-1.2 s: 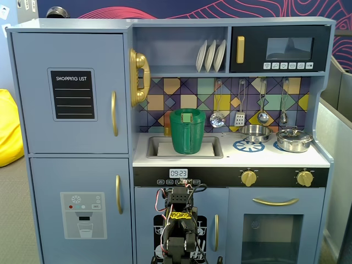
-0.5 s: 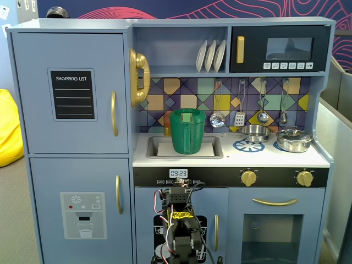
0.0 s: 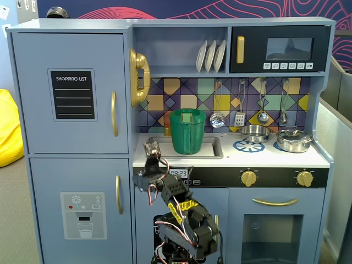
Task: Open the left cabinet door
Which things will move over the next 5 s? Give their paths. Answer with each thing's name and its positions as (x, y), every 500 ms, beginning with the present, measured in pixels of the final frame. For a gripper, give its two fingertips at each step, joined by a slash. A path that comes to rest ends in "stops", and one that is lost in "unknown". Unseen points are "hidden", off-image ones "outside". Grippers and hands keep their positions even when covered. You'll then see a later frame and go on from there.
blue door with shopping list: (73, 95) (73, 95) (73, 95) (71, 96) (66, 100) (64, 101) (61, 102) (52, 106) (43, 109) stops
gripper: (142, 175)/(142, 175) (130, 138)/(126, 139) (124, 119)/(117, 121) (101, 118)/(96, 120) (87, 122)/(84, 125) (117, 124)/(114, 126) (131, 121)/(129, 122) (89, 131)/(88, 132) (107, 128)/(107, 128) (162, 153)/(162, 153) (183, 201)/(182, 201)

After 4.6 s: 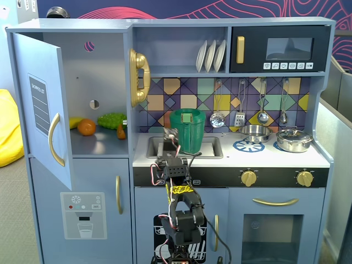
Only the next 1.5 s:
gripper: (170, 163)/(169, 163) (183, 206)/(183, 206) (184, 220)/(184, 220) (186, 224)/(185, 224)

